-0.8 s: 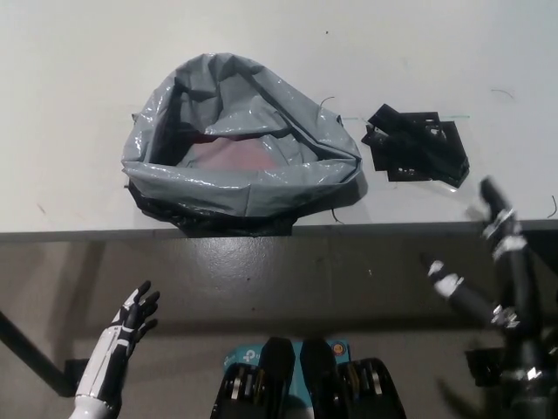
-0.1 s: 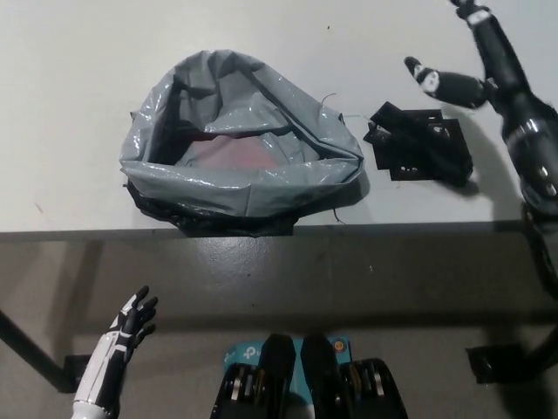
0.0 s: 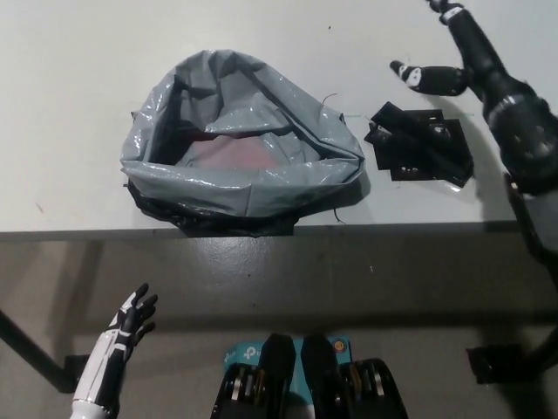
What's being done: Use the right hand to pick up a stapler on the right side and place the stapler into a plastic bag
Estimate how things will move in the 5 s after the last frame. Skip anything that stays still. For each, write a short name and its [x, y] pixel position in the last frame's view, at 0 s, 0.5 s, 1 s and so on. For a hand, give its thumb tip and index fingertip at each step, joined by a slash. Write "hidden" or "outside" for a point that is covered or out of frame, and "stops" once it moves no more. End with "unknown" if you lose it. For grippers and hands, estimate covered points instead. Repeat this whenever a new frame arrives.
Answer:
black stapler: [419, 145] [419, 145] [419, 145] [416, 147] [417, 145] [437, 137] [433, 77] [380, 18] [286, 36] [244, 62] [253, 100]
left robot hand: [146, 285]/[156, 297] [147, 282]/[157, 293] [147, 281]/[158, 291] [148, 280]/[158, 290] [149, 280]/[159, 291] [150, 282]/[160, 294] [150, 283]/[160, 295] [151, 282]/[161, 293] [155, 280]/[164, 291] [162, 278]/[170, 289] [166, 276]/[174, 287]
right robot hand: [392, 64]/[426, 0] [376, 107]/[405, 57] [376, 149]/[399, 93] [383, 152]/[403, 108] [390, 135]/[414, 110] [421, 118]/[445, 112] [428, 53]/[449, 55] [377, 6]/[399, 6] [275, 24]/[301, 11] [225, 50]/[249, 17] [229, 83]/[235, 17]

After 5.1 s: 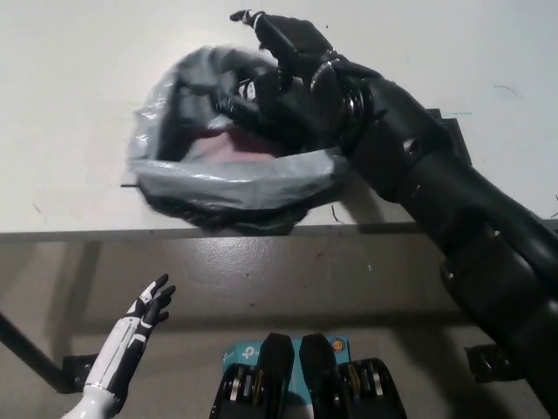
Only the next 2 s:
black stapler: [257, 117] [259, 141] stops
gray plastic bag: [244, 141] [270, 139] stops
left robot hand: [167, 276]/[174, 287] [168, 264]/[175, 276] [171, 264]/[178, 276] [176, 249]/[183, 261] [179, 223]/[187, 235]
right robot hand: [232, 94]/[231, 17] [253, 97]/[232, 1] [289, 22]/[307, 0] [361, 191]/[393, 108] [395, 262]/[442, 173]

